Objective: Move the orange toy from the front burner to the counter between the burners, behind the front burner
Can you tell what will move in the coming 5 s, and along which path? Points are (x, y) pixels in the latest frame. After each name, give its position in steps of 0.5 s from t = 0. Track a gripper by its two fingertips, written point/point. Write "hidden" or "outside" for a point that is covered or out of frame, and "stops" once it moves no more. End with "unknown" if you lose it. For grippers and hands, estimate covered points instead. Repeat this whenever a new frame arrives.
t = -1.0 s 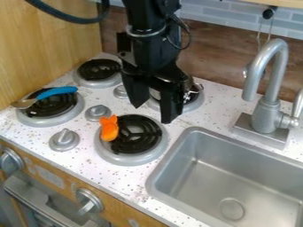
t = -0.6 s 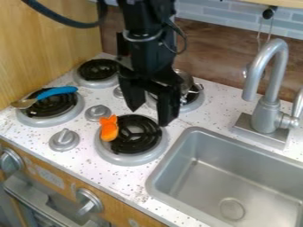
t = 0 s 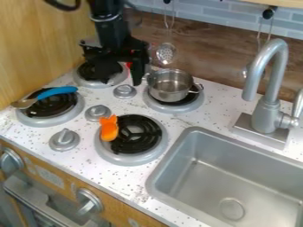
orange toy: (109, 128) (109, 128) (109, 128) (109, 127) (104, 125) (101, 114) (101, 80) (105, 84) (108, 87) (111, 91) (112, 98)
black robot gripper: (105, 83)/(137, 85) (87, 98)/(120, 100) (83, 115)/(116, 116) (87, 128)/(119, 129) (91, 137)/(117, 136) (92, 129)/(109, 130) (94, 95)/(111, 97) (97, 98)/(114, 100) (101, 100)/(116, 102) (103, 102)/(119, 105) (102, 102)/(122, 105)

